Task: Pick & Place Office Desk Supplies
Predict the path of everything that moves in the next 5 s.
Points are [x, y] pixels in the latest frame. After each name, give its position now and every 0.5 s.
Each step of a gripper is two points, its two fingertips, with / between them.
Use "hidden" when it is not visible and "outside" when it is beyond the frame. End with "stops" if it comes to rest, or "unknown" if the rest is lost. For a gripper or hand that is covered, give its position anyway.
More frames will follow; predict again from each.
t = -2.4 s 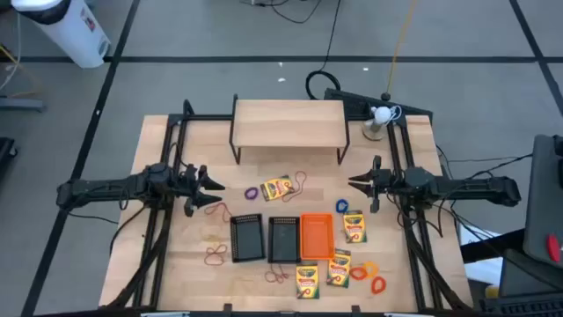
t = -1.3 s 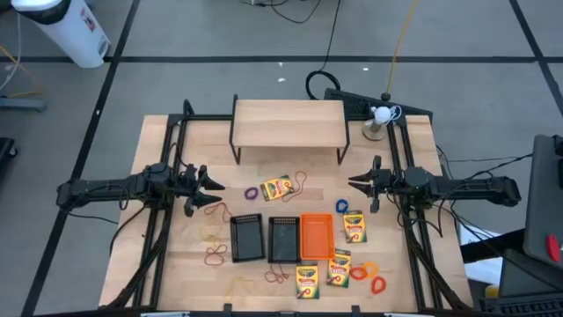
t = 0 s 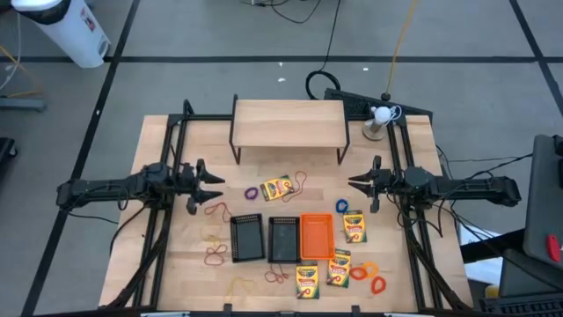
robot's left gripper: [226, 182]/[224, 194] [224, 170]/[225, 181] [225, 175]/[225, 177] [226, 184]/[226, 184] [227, 176]/[227, 177] [231, 177]/[231, 178] [227, 179]/[227, 180] [231, 179]/[232, 180] [238, 190]/[238, 191] [239, 201]/[240, 201] [247, 189]/[247, 190]

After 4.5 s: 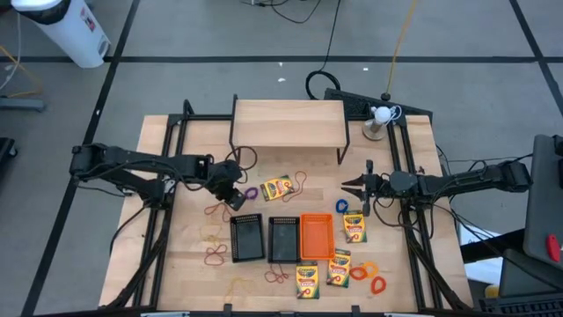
robot's left gripper: [239, 201]/[240, 201] [247, 189]/[247, 190] [244, 186]/[246, 187] [248, 181]/[257, 185] [241, 184]/[251, 188] [241, 192]/[251, 198] [242, 189]/[253, 194] [246, 190]/[254, 193] [249, 190]/[254, 193] [245, 191]/[251, 193] [242, 190]/[248, 192]

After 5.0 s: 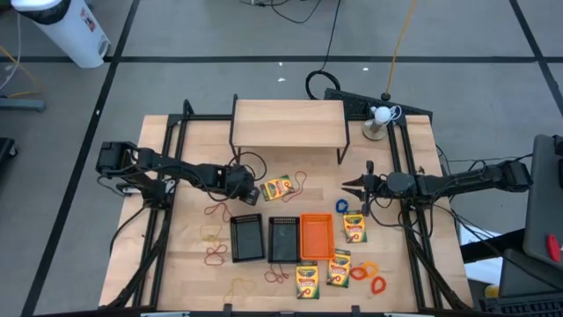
purple hair tie: hidden hidden hidden [260, 195] [257, 208] [254, 224] [248, 235] [246, 244] [247, 250] stops
robot's left gripper: [242, 190]/[248, 192] [244, 190]/[249, 193] [246, 192]/[252, 194] [252, 197]/[253, 197] [259, 186]/[259, 186] [252, 219]/[252, 219] [243, 233]/[243, 233] [241, 233]/[242, 237] [243, 225]/[245, 230] [241, 226]/[243, 230] [222, 227]/[224, 231]

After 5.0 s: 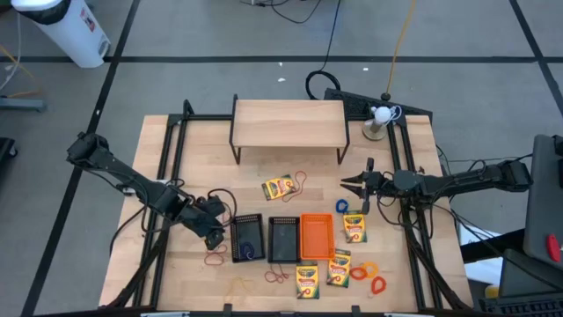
robot's left gripper: [222, 227]/[224, 231] [204, 213]/[207, 218] [205, 206]/[209, 211] [209, 207]/[212, 211] [209, 205]/[212, 210] [214, 204]/[217, 208] stops

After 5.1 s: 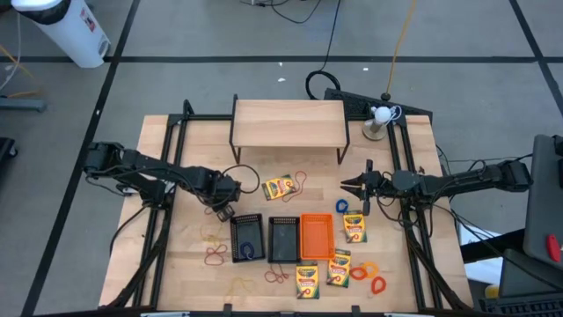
red rubber band: [219, 211] [219, 211] [219, 211] [219, 211] [219, 211] [223, 205] [246, 206] [268, 208] [285, 191] [296, 194] [309, 191]
robot's left gripper: [216, 200]/[219, 204] [216, 201]/[219, 206] [219, 202]/[222, 206] [217, 204]/[220, 208] [218, 206]/[218, 207] [217, 198]/[217, 199] [235, 208]/[235, 208] [270, 205]/[270, 205] [288, 178]/[288, 178] [294, 181]/[294, 181] [309, 182]/[309, 182]
robot's right gripper: [341, 188]/[342, 185] [341, 188]/[342, 185] [341, 188]/[342, 185] [341, 188]/[342, 185] [341, 188]/[342, 185] [341, 188]/[342, 185] [342, 189]/[342, 186] [342, 193]/[342, 190] [338, 191]/[337, 188] [326, 188]/[325, 185] [323, 191]/[322, 187]

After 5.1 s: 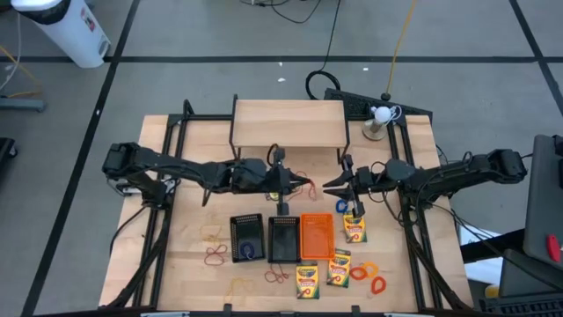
red rubber band: [312, 190] [315, 189] [314, 192] [314, 191] [314, 191] [314, 191] [312, 191] [313, 190] [316, 187] [319, 196] [323, 219]
robot's left gripper: [310, 181]/[310, 181] [312, 182]/[312, 182] [312, 182]/[312, 182] [312, 182]/[312, 182] [312, 182]/[312, 182] [312, 182]/[312, 182] [312, 182]/[312, 182] [310, 175]/[310, 175] [309, 178]/[309, 184] [302, 164]/[305, 178] [299, 164]/[303, 179]
robot's right gripper: [323, 190]/[323, 186] [323, 189]/[322, 185] [320, 193]/[319, 190] [320, 194]/[319, 190] [320, 196]/[319, 192] [320, 199]/[319, 195] [307, 203]/[306, 200] [310, 200]/[310, 200] [315, 192]/[315, 192] [316, 200]/[316, 200] [321, 217]/[321, 217]

